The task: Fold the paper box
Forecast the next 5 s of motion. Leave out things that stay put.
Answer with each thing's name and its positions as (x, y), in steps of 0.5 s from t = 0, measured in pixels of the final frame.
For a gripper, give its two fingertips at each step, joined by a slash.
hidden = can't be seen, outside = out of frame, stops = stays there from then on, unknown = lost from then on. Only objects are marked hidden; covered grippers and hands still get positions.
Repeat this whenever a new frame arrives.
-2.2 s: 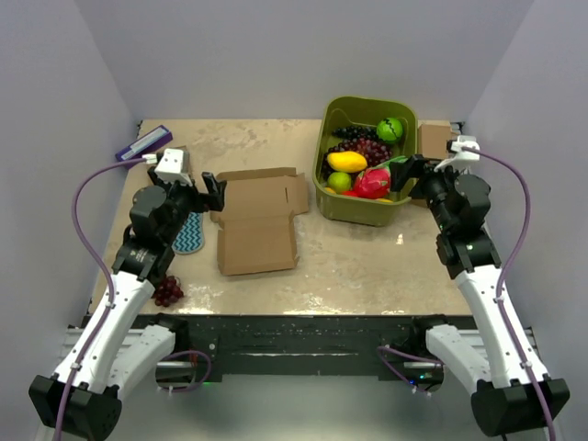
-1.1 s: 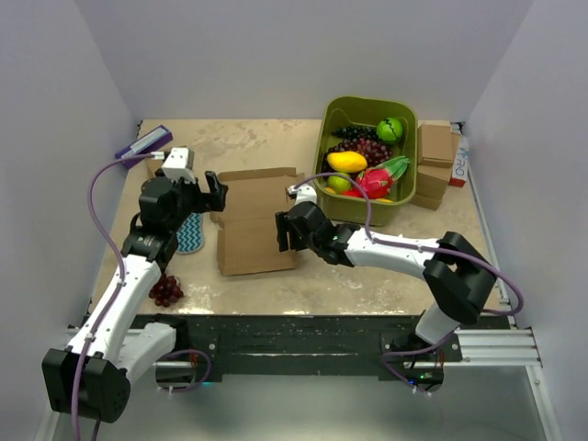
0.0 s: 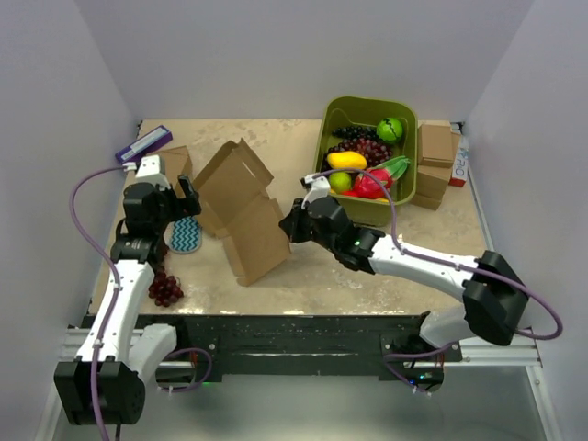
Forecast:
brown cardboard box blank: (241, 210) (244, 196) (247, 181) (246, 184) (264, 206) (282, 243) (285, 250) (284, 251) (281, 253) stops
robot's left gripper: (163, 200)/(196, 194) (165, 198)/(196, 192) (179, 190)/(202, 186) (190, 186)/(202, 184) (201, 187)/(201, 187) (235, 207)/(235, 207) stops
robot's right gripper: (281, 223)/(281, 223) (293, 209)/(293, 209) (297, 204)/(297, 204) (295, 210)/(295, 210) (297, 216)/(319, 214) (305, 209)/(334, 196) (288, 212)/(309, 190) (293, 210)/(305, 196) (293, 213)/(299, 206) (287, 219)/(313, 204) (284, 210)/(300, 221)

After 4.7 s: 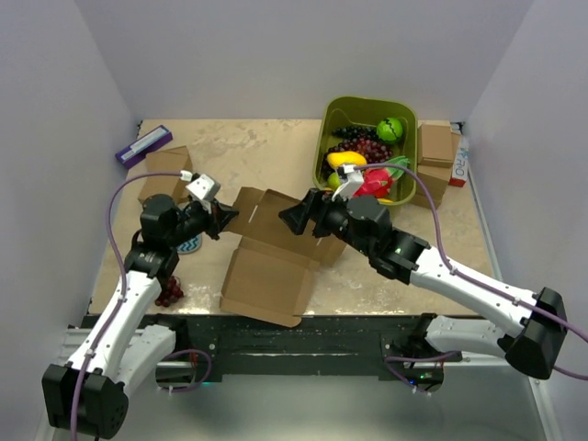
brown cardboard box blank: (277, 255) (278, 255) (280, 257) (288, 259) (297, 263) (297, 269) (300, 263) (308, 248) (314, 252) (318, 256) (320, 256)
robot's left gripper: (237, 210)/(237, 210) (237, 211)/(237, 211) (243, 215)/(243, 215) (248, 221)/(248, 221) (240, 214)/(256, 230) (234, 212)/(252, 222) (249, 259)/(264, 263) (252, 281)/(267, 283) (263, 277)/(275, 277) (267, 257)/(279, 259) (274, 238)/(285, 241)
robot's right gripper: (280, 213)/(304, 212) (295, 204)/(304, 220) (315, 197)/(314, 217) (310, 207)/(310, 220) (311, 210)/(311, 210) (302, 213)/(302, 213) (303, 209)/(303, 210) (305, 205)/(306, 206) (311, 213)/(311, 213) (320, 224)/(320, 224) (321, 223)/(321, 223)

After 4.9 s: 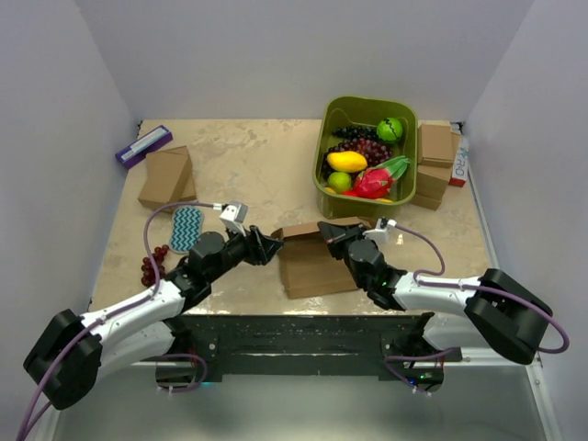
robot's left gripper: (270, 237)/(282, 241) (270, 228)/(283, 231) (282, 230)/(294, 233) (286, 229)/(297, 230) (285, 229)/(298, 232) (260, 240)/(279, 245) (258, 231)/(271, 234) (258, 217)/(270, 220) (253, 205)/(269, 209) (259, 220)/(280, 233) (273, 219)/(282, 225)
robot's right gripper: (320, 224)/(320, 224) (322, 223)/(322, 223) (320, 222)/(320, 222) (321, 221)/(321, 221) (324, 222)/(324, 222) (324, 225)/(324, 225) (323, 224)/(324, 224) (324, 224)/(324, 224) (326, 221)/(326, 221) (331, 215)/(331, 215) (327, 218)/(327, 218)

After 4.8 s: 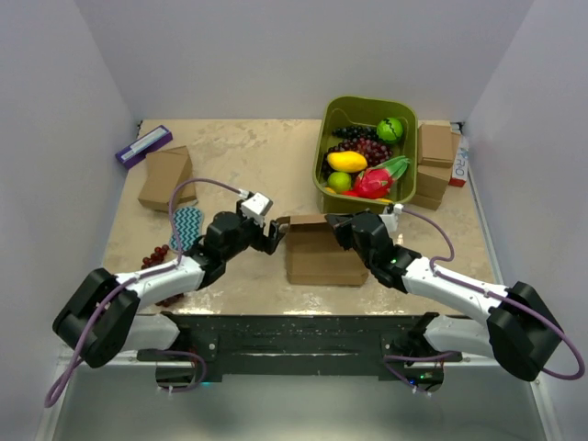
robot's left gripper: (263, 218)/(283, 232) (279, 221)/(279, 221) (275, 219)/(275, 219) (269, 218)/(269, 218) (268, 218)/(268, 218) (267, 217)/(267, 217) (267, 218)/(267, 218) (263, 218)/(272, 228) (232, 211)/(256, 219) (234, 229)/(256, 232) (260, 227)/(272, 234)
robot's right gripper: (327, 217)/(327, 217) (325, 214)/(329, 221) (315, 225)/(333, 230) (309, 220)/(332, 220) (328, 217)/(341, 234) (339, 207)/(345, 227) (342, 211)/(343, 217) (339, 211)/(339, 211) stops

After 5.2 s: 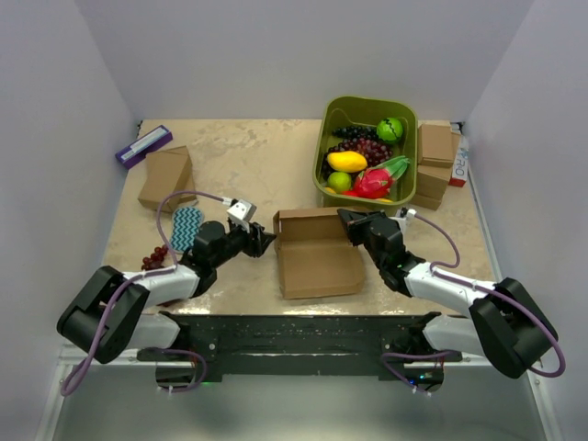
brown cardboard box blank: (319, 251) (321, 250) (321, 247) (321, 245) (321, 242) (319, 241) (316, 239) (316, 245) (314, 249) stops
robot's left gripper: (264, 228)/(274, 234) (273, 229)/(281, 235) (280, 224)/(287, 229) (284, 219)/(286, 221) (280, 215)/(289, 222) (280, 212)/(288, 219) (272, 206)/(286, 215) (274, 207)/(287, 218) (282, 213)/(291, 222) (256, 211)/(271, 222) (250, 221)/(261, 227)

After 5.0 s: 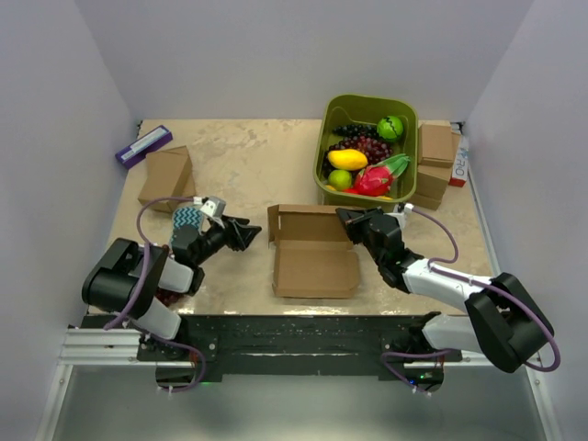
brown cardboard box blank: (315, 250) (317, 250) (321, 249) (322, 247) (320, 245) (317, 240) (316, 236) (314, 237) stops
robot's left gripper: (249, 220)/(260, 226) (262, 226)/(270, 231) (270, 224)/(279, 232) (274, 223)/(283, 232) (276, 220)/(285, 228) (282, 215)/(286, 220) (283, 209)/(287, 212) (280, 208)/(284, 211) (278, 211)/(281, 212) (277, 213)/(279, 214) (277, 214)/(283, 216)

